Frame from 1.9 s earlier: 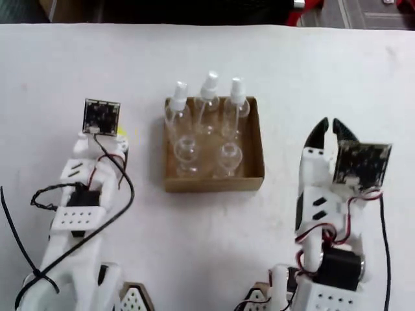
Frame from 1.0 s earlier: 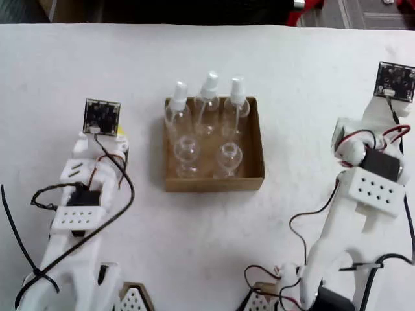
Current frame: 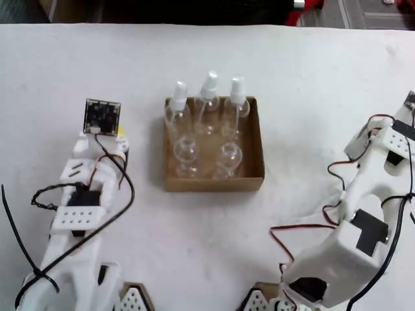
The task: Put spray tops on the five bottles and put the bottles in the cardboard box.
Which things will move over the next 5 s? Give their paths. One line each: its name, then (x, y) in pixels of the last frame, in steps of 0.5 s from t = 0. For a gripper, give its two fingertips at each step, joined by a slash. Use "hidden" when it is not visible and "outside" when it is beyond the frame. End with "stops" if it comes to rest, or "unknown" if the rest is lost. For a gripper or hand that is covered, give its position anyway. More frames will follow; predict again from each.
right gripper: (353, 168)/(366, 174) (350, 173)/(365, 180) (346, 178)/(362, 186) (344, 181)/(359, 189) (341, 181)/(356, 189) (338, 181)/(352, 188) (339, 181)/(351, 187) (340, 181)/(350, 186) (342, 178)/(350, 183) (351, 158)/(359, 163) (352, 121)/(362, 125)

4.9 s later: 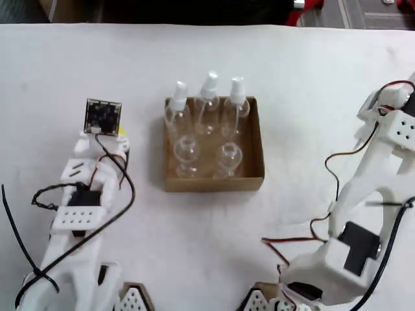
white spray top with tube: (362, 133) (291, 120) (220, 106) (175, 99) (171, 105) (167, 110) (171, 112) (178, 112) (183, 113) (183, 119) (185, 130)
left gripper: (104, 122)/(110, 121) (97, 120)/(102, 119) (89, 119)/(95, 118) (83, 118)/(89, 117) (79, 118)/(85, 116) stops
right gripper: (368, 124)/(378, 130) (286, 109)/(297, 106) (203, 93)/(217, 82) (151, 86)/(167, 71) (147, 93)/(162, 79) (143, 100)/(157, 87) (150, 101)/(163, 89) (159, 99)/(173, 89) (167, 99)/(181, 90) (168, 106)/(181, 98) (171, 116)/(184, 109)

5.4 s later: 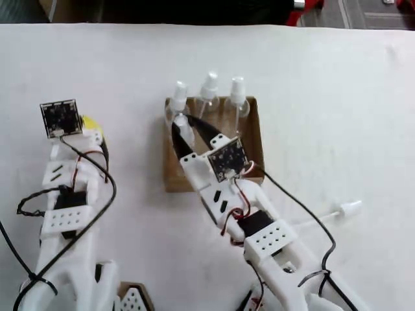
right gripper: (173, 121)/(185, 115) (174, 121)/(187, 114) (175, 120)/(188, 113) (176, 120)/(190, 111) (176, 120)/(190, 111) (182, 118)/(196, 108) (244, 98)/(262, 90) (356, 85)/(379, 87) (414, 140)/(414, 155) (414, 152)/(414, 166) (375, 189)/(393, 202)

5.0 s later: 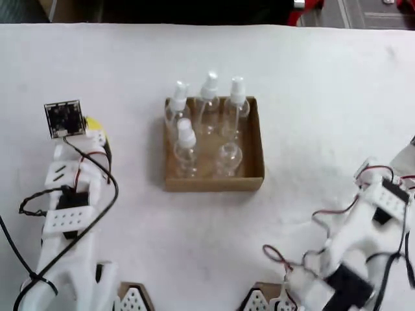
white spray top with tube: (340, 211) (340, 211) (339, 209) (338, 207) (367, 156) (369, 141) (357, 150) (332, 157) (314, 140) (300, 118) (285, 95)
right gripper: (375, 189)/(393, 202) (355, 197)/(371, 210) (348, 198)/(361, 209) (345, 197)/(354, 205) (375, 145)/(384, 153) (383, 123)/(393, 131) (376, 121)/(389, 128) (347, 121)/(362, 126) (326, 107)/(343, 110) (309, 89)/(326, 89) (292, 72)/(310, 69)

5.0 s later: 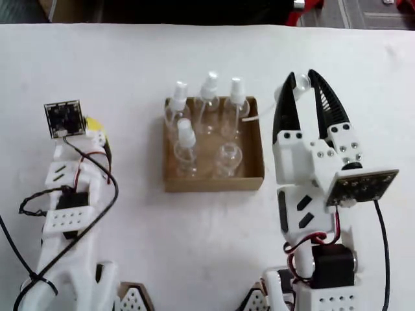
white spray top with tube: (285, 95) (240, 109) (227, 119) (221, 117) (220, 122) (220, 127) (220, 131) (224, 137) (227, 142) (231, 144) (234, 143)
right gripper: (292, 72)/(310, 69) (225, 93)/(243, 83) (207, 103)/(221, 92) (201, 104)/(213, 92) (201, 108)/(212, 97) (200, 113)/(212, 102) (201, 117)/(213, 108) (207, 122)/(218, 114) (212, 127)/(224, 120) (218, 131)/(234, 121) (222, 131)/(247, 119)

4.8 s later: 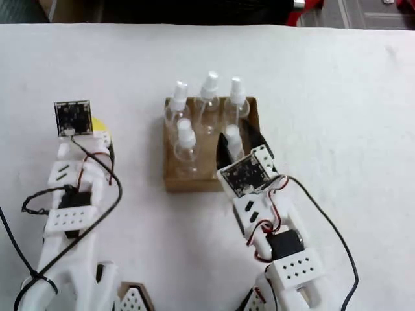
white spray top with tube: (233, 143) (235, 143) (226, 147) stops
left gripper: (84, 117)/(90, 116) (84, 117)/(90, 116) (84, 117)/(90, 116) (84, 117)/(90, 116) (84, 117)/(90, 116) (77, 123)/(83, 121) (38, 150)/(45, 148) (0, 178)/(6, 174) (39, 179)/(46, 177) (79, 180)/(85, 180) (102, 179)/(108, 179)
right gripper: (221, 132)/(243, 119) (224, 128)/(253, 120) (232, 129)/(238, 126) (226, 125)/(231, 123) (225, 124)/(230, 122) (250, 131)/(257, 128) (293, 182)/(301, 179) (336, 232)/(345, 230) (313, 205)/(321, 204) (291, 179)/(297, 178) (265, 171)/(270, 172)

